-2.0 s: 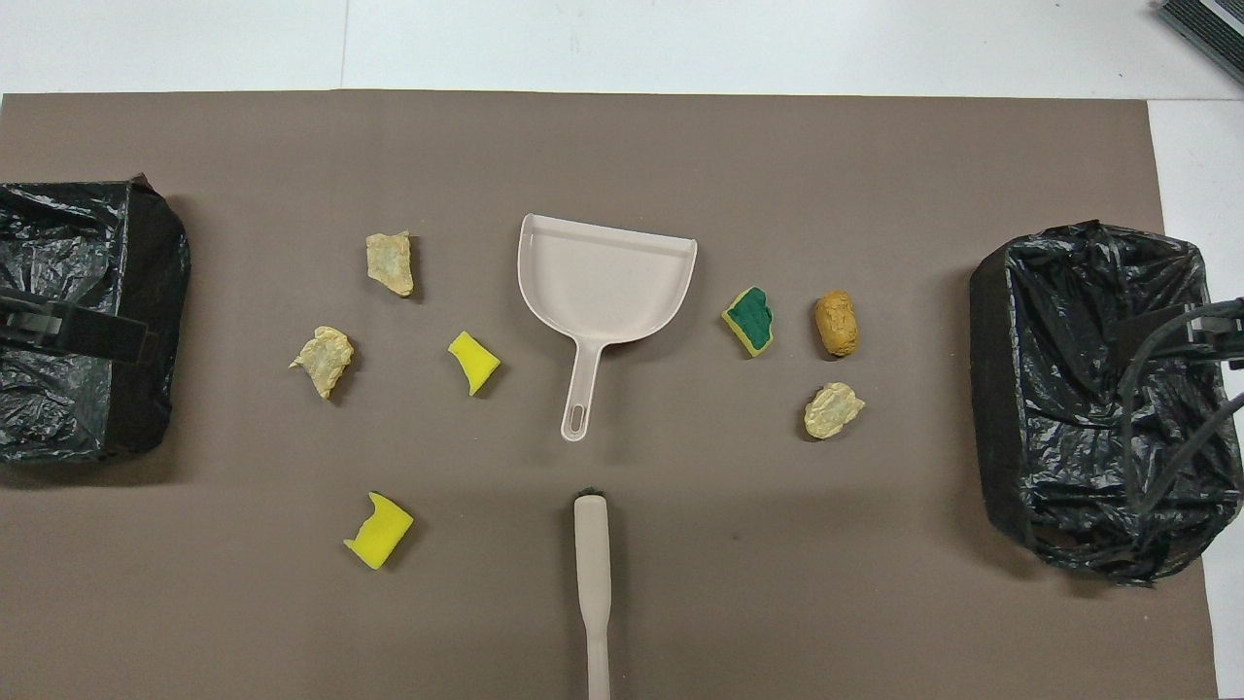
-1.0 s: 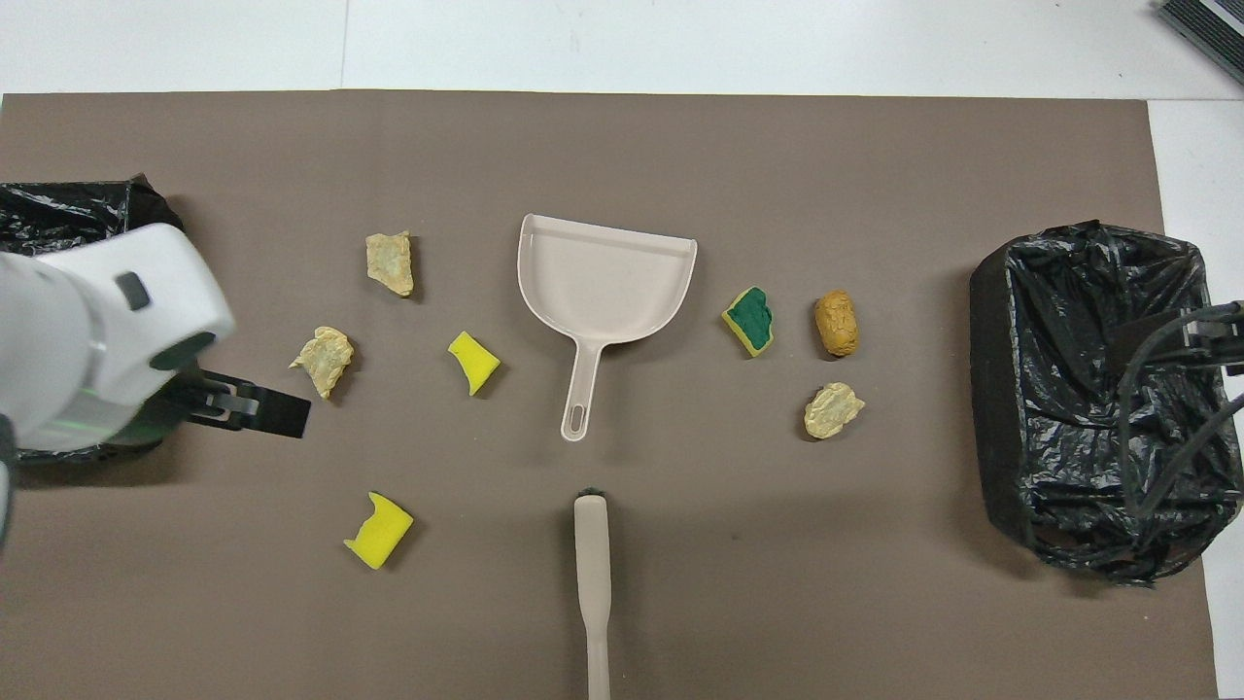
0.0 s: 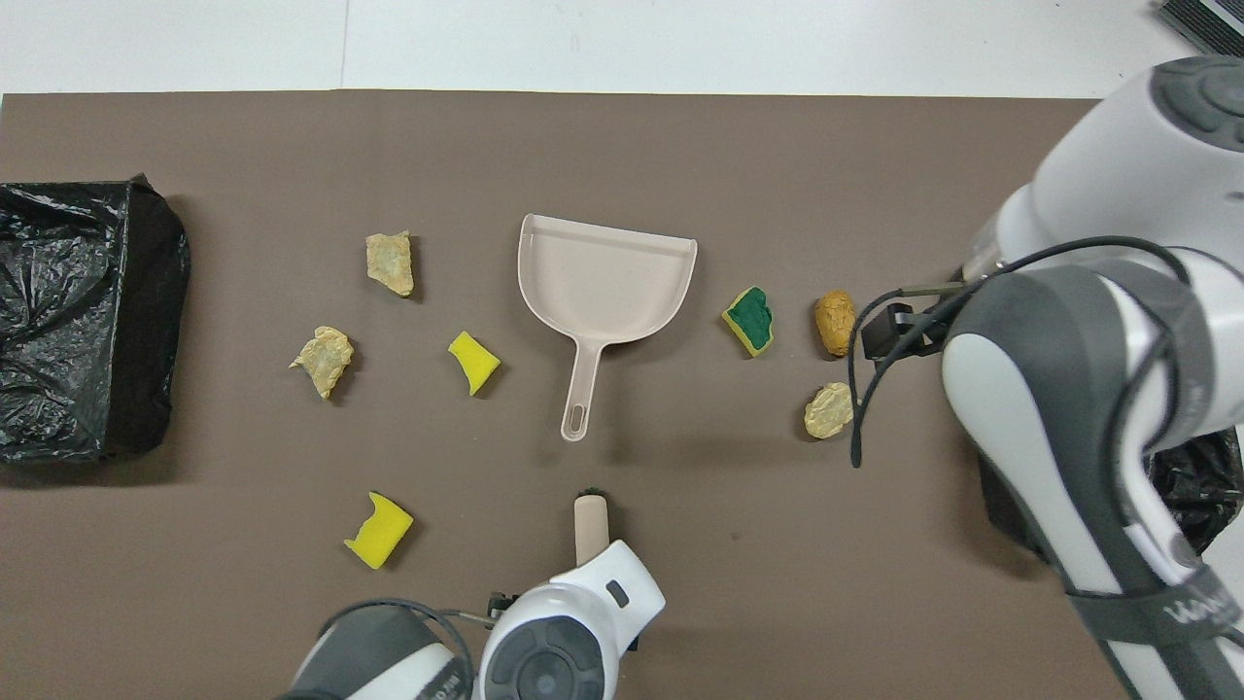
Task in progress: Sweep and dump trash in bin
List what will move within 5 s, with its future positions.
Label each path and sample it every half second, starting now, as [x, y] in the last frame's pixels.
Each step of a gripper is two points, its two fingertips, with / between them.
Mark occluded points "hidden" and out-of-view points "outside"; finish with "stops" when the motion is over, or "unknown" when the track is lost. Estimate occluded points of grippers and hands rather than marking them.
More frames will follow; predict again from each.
beige dustpan: [603, 297] [603, 297] [603, 297] [603, 294] [608, 287] [625, 273] [687, 268] [702, 337] [696, 383] [678, 403] [669, 399]
beige hand brush: [593, 599] [593, 599] [595, 595] [545, 578] [452, 488] [353, 344] [319, 239] [293, 247] [295, 276] [313, 331] [328, 356]
pale bread chunk: [391, 262] [391, 262] [391, 262] [391, 262] [391, 262] [391, 262] [391, 262] [390, 263] [393, 275] [415, 317] [437, 336]
croissant piece: [323, 360] [323, 360] [323, 360] [323, 360] [323, 360] hidden [323, 360] [323, 360] [324, 363] [330, 378] [344, 396]
robot's left gripper: [605, 613]/[526, 601] [637, 678]/[562, 670] [603, 664]/[582, 662] [561, 631]/[541, 627] [456, 541]/[434, 534] [328, 405]/[309, 394] [291, 294]/[276, 281] [249, 289]/[236, 274] [248, 309]/[240, 292] [263, 384]/[255, 368] [281, 411]/[266, 396]
robot's right gripper: [972, 354]/[880, 358] [802, 364]/[720, 356] [671, 368]/[598, 347] [612, 368]/[551, 351] [593, 375]/[569, 369] [638, 349]/[612, 350] [777, 330]/[755, 345] [815, 337]/[810, 363] [799, 360]/[798, 386] [773, 370]/[773, 396] [762, 366]/[763, 391]

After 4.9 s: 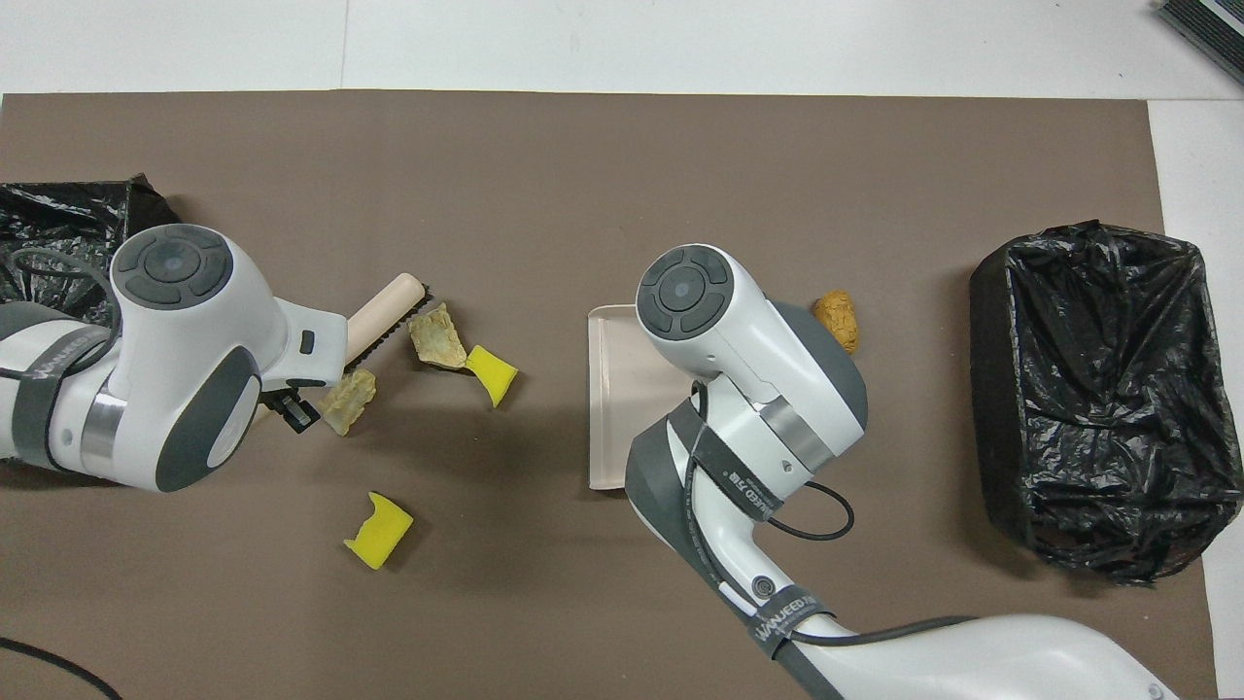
beige hand brush: [338, 352] [282, 376] [259, 401] [360, 403] [472, 429] [555, 474] [549, 513] [470, 559] [410, 590] [379, 594] [380, 571]
pale bread chunk: [437, 336] [437, 336] [437, 336] [449, 329] [518, 335] [591, 343] [606, 349] stops
croissant piece: [346, 399] [336, 387] [335, 385] [414, 387] [516, 396] [585, 407] [595, 440] stops
small yellow sponge piece: [492, 373] [492, 373] [492, 373] [504, 367] [581, 368] [612, 443] [634, 432] stops
notched yellow sponge piece: [379, 531] [379, 531] [379, 531] [379, 531] hidden hidden hidden [379, 531] [381, 528] hidden [397, 508]
robot's left gripper: [289, 405]/[275, 390] [237, 438]/[217, 428] [247, 462]/[224, 464] [379, 449]/[358, 451] [486, 477]/[466, 478] [578, 528]/[558, 527] [557, 581]/[534, 579] [492, 639]/[469, 645] [446, 632]/[426, 644] [424, 635]/[405, 651] [429, 603]/[411, 618]

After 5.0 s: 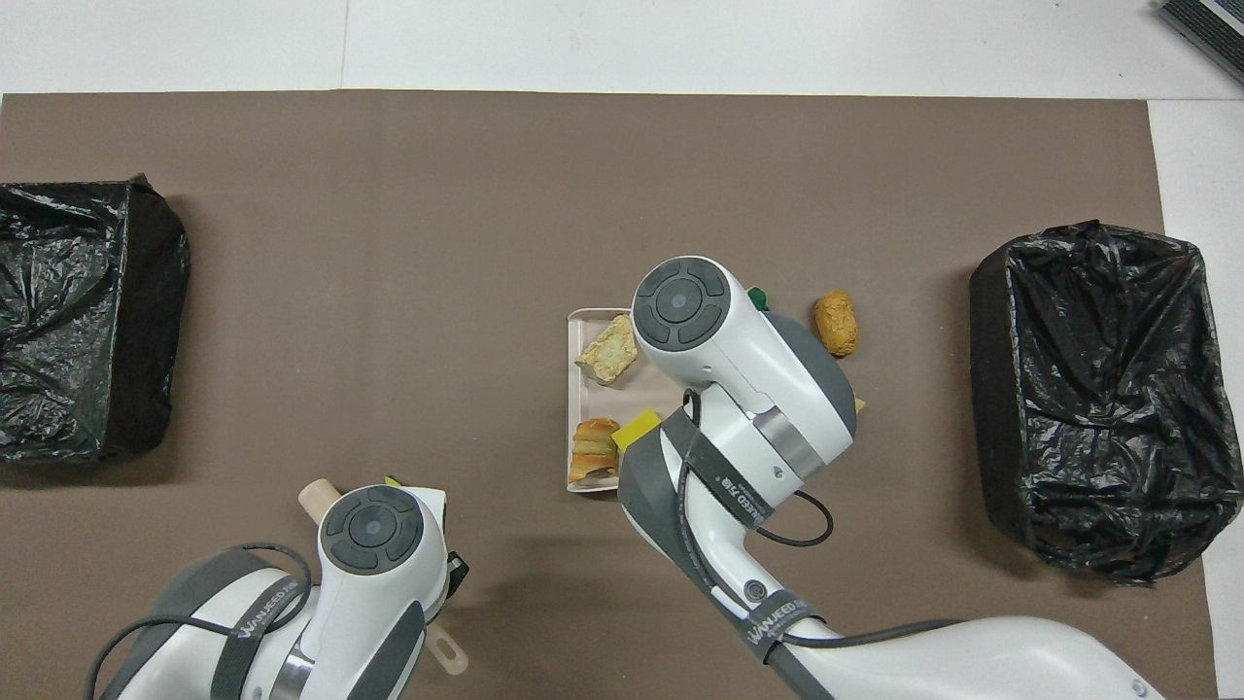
beige hand brush: [379, 572] [448, 470] [518, 466] [572, 478] [547, 478] [518, 484] [484, 457] [491, 445] [523, 459] [556, 476] [578, 495]
small yellow sponge piece: [638, 430] [637, 430] [631, 431] [640, 424] [648, 426] [653, 428] [658, 425] stops
notched yellow sponge piece: [396, 509] [476, 408] [537, 391] hidden hidden [542, 434] [542, 434] [545, 432] [555, 432] hidden hidden
robot's left gripper: [428, 604]/[411, 619] [490, 502]/[473, 513] [552, 516]/[532, 522] [598, 530]/[578, 531] [594, 536]/[571, 536] [529, 551]/[506, 550] [490, 506]/[470, 507] [506, 493]/[486, 495] [531, 508]/[512, 509] [593, 521]/[572, 523] [598, 549]/[576, 551]

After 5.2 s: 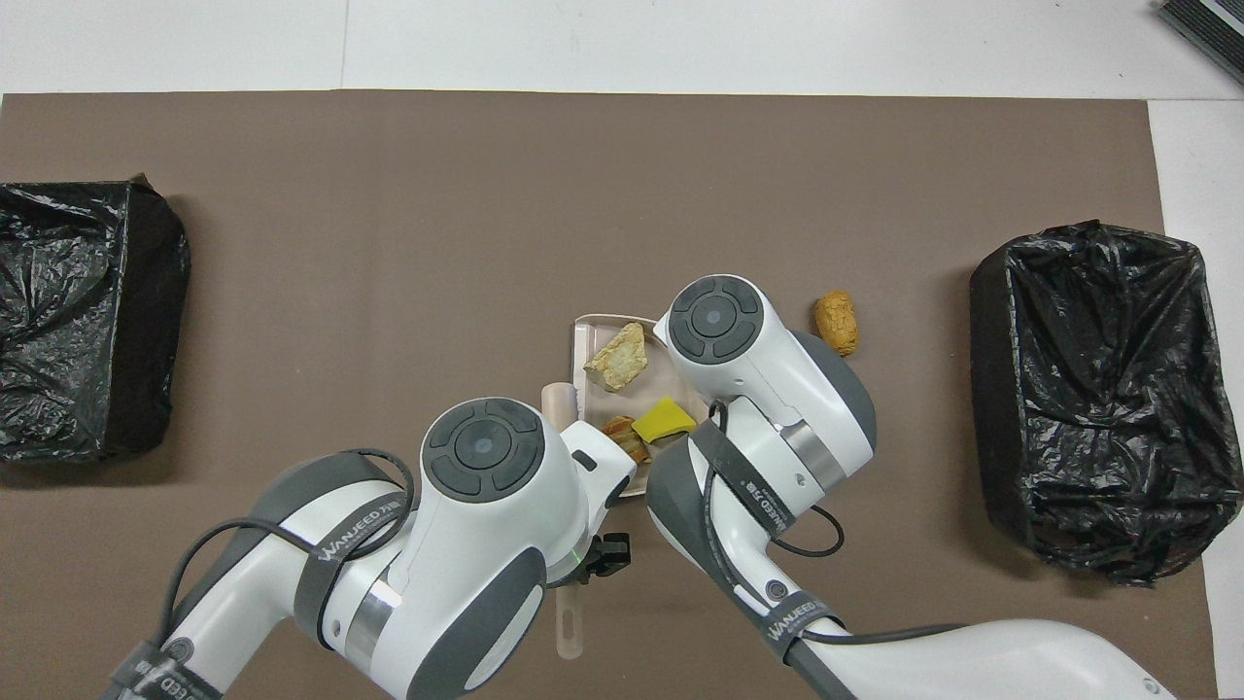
beige dustpan: [653, 406] [653, 406] [653, 406] [657, 417] [659, 420] [659, 421] [662, 422] [665, 415] [668, 405] [681, 394] [758, 344]
beige hand brush: [564, 513] [562, 498] [556, 490] [470, 494] [513, 493] [593, 500] [614, 520] [587, 517] [556, 506] [523, 506] [517, 524]
pale bread chunk: [618, 356] [618, 356] [618, 356] [620, 367] [623, 370] [625, 371] [628, 372] [631, 366] [634, 355] [644, 345] [719, 292]
croissant piece: [624, 445] [624, 447] [624, 449] [631, 460] [639, 461] [653, 460] [673, 457] [671, 454] [665, 450] [677, 442] [761, 396]
small yellow sponge piece: [663, 420] [663, 420] [663, 420] [668, 429] [672, 430] [677, 426] [685, 416] [688, 408] [690, 396] [700, 384] [781, 331]
notched yellow sponge piece: hidden hidden hidden [546, 445] [567, 442] [620, 437] [638, 443] [627, 442] [613, 438] [624, 429] [707, 384]
robot's left gripper: [583, 569]/[560, 571] [599, 535]/[576, 540] [586, 543]/[563, 547] [489, 546]/[467, 551] [535, 539]/[516, 543] [627, 548]/[607, 552] [642, 575]/[621, 579] [608, 572]/[587, 575] [580, 560]/[558, 564] [538, 562]/[515, 564] [531, 583]/[508, 584]
robot's right gripper: [753, 389]/[753, 414] [753, 390]/[753, 414] [753, 390]/[753, 414] [757, 392]/[759, 417] [762, 394]/[763, 419] [764, 396]/[765, 421] [767, 397]/[768, 421] [771, 392]/[772, 416] [769, 389]/[769, 413] [781, 379]/[781, 404] [877, 316]/[881, 342]

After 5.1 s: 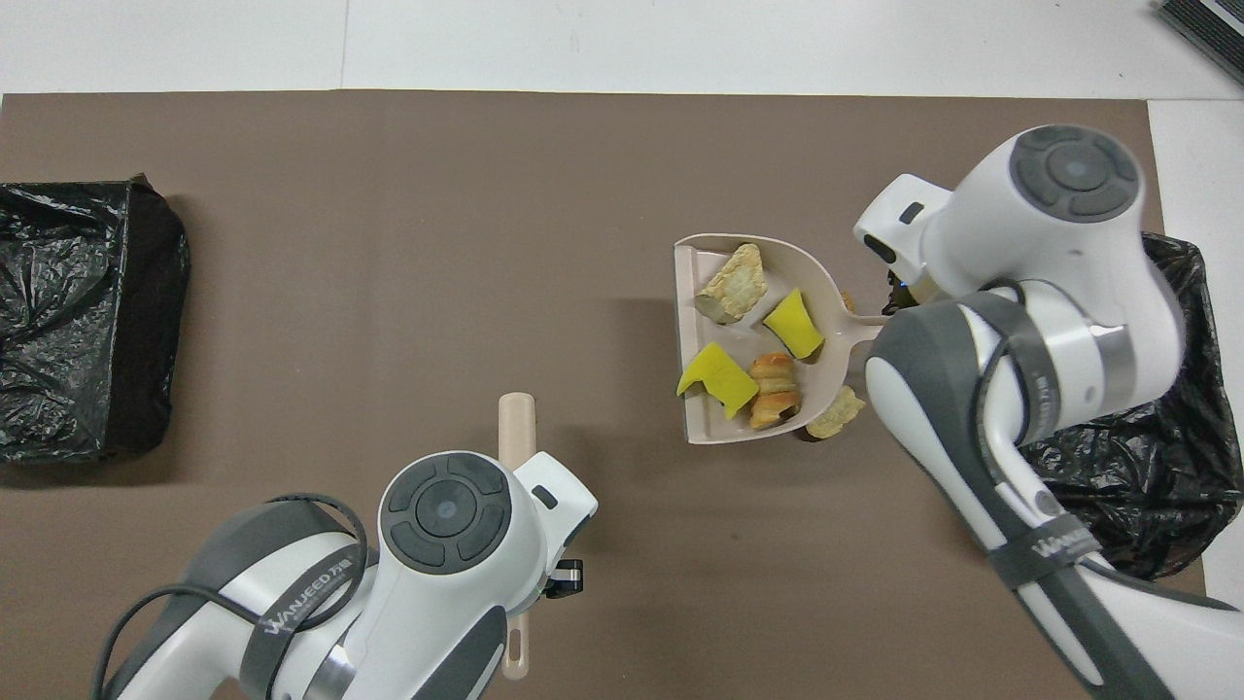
beige dustpan: [770, 336] [962, 327] [1159, 376] [1181, 392] [1219, 397] [1185, 358] [981, 293] [775, 292] [630, 308] [599, 298] [599, 299]
beige hand brush: [517, 527] [551, 589] [576, 613] stops
pale bread chunk: [731, 284] [922, 271] [1120, 321] [1116, 339] [1051, 352] [1040, 356] hidden [1040, 356] stops
croissant piece: [774, 389] [969, 380] [1172, 420] [1153, 431] [1065, 428] [1067, 434] hidden [1073, 434] stops
small yellow sponge piece: [793, 323] [987, 311] [1190, 353] [1173, 368] [1050, 395] stops
notched yellow sponge piece: [719, 377] [913, 366] [1112, 404] [1106, 410] [1106, 389] hidden hidden [1110, 393] stops
robot's left gripper: [531, 588]/[507, 589] [564, 668]/[542, 667] [589, 690]/[568, 690] [592, 681]/[572, 682] [620, 621]/[547, 623] [469, 459]/[387, 454] [269, 376]/[173, 363] [207, 367]/[101, 349] [199, 351]/[93, 335] stops
robot's right gripper: [897, 309]/[900, 336] [1100, 282]/[1106, 310] outside outside outside outside [1114, 369]/[1091, 391] [825, 392]/[799, 399] [642, 395]/[616, 395] [599, 389]/[575, 387] [645, 346]/[573, 336]

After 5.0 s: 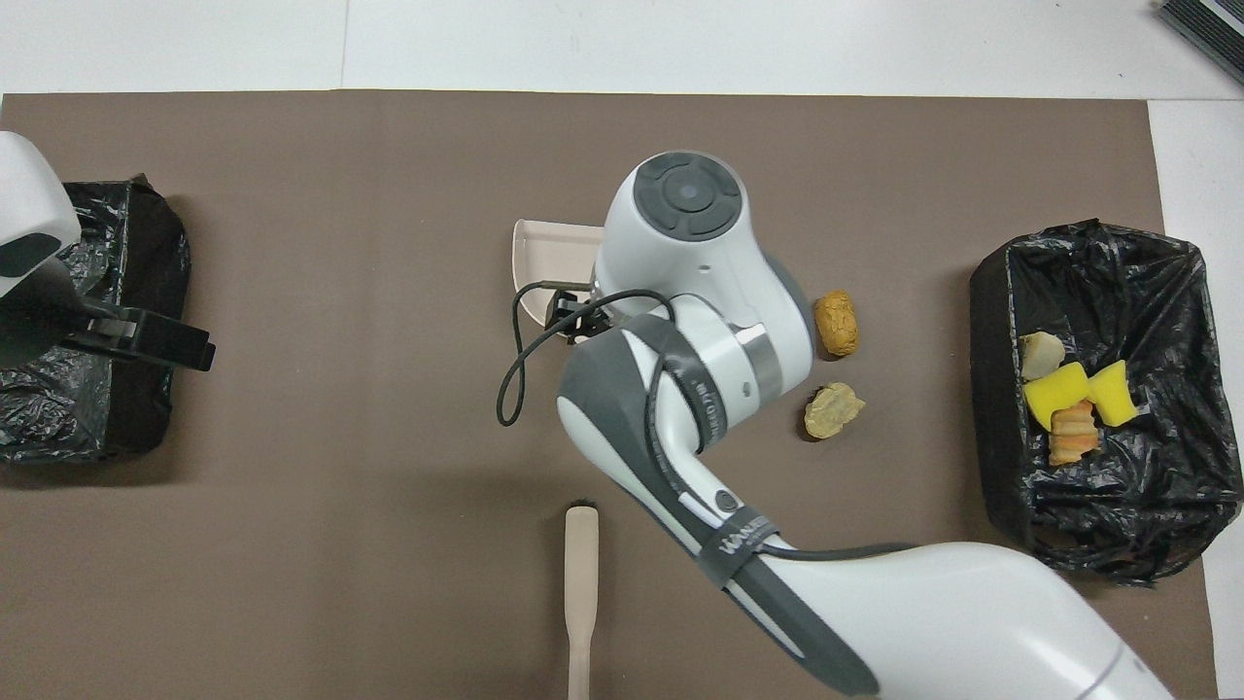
beige dustpan: [599, 299] [599, 299] [599, 299] [599, 299] [599, 299] [599, 299] [599, 299] [599, 299] [599, 298] [581, 284] [533, 253]
robot's left gripper: [201, 355]/[95, 338] [215, 361]/[110, 342] [260, 370]/[158, 347] [207, 352]/[98, 332] [232, 356]/[124, 333] [518, 380]/[430, 365] [608, 387]/[534, 374] [616, 388]/[546, 378] [604, 392]/[561, 386] [577, 376]/[554, 371] [476, 343]/[454, 332]
robot's right gripper: [644, 347]/[572, 337] [873, 255]/[789, 265] [1044, 223]/[953, 227] [1202, 262]/[1097, 261] [1224, 318]/[1115, 317] [1218, 340]/[1108, 335] [1218, 340]/[1108, 335] [1204, 338]/[1097, 333] [1204, 343]/[1096, 339] [1188, 351]/[1083, 347] [989, 388]/[893, 391]

